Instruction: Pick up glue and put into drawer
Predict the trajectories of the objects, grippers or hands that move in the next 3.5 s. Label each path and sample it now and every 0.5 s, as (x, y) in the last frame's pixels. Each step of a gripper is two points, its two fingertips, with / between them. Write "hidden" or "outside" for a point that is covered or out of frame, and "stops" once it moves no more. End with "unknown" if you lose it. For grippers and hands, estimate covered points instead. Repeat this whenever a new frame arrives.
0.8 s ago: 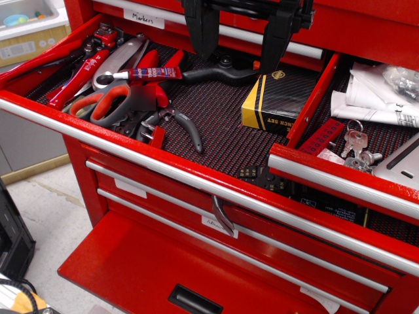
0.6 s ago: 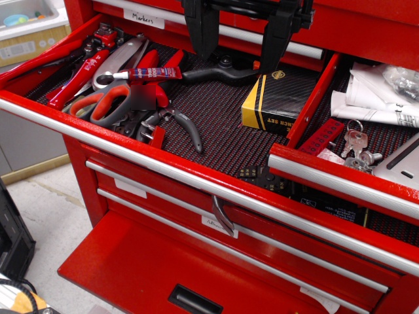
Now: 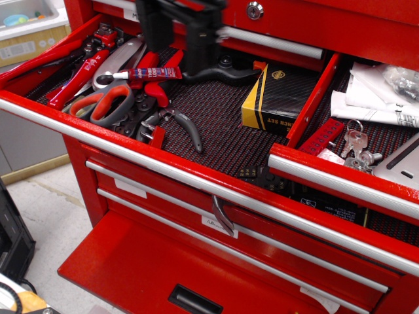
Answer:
red glue tube with white cap: (149, 74) (149, 74) (149, 74) (149, 74) (156, 72) (201, 41) (280, 31) (322, 50)
black robot gripper: (156, 52)/(193, 76) (138, 49)/(161, 73) (133, 58)/(151, 82) (134, 69)/(145, 89) (139, 75)/(146, 88) (183, 46)/(192, 57) (256, 40)/(272, 50) (298, 43)/(326, 54)

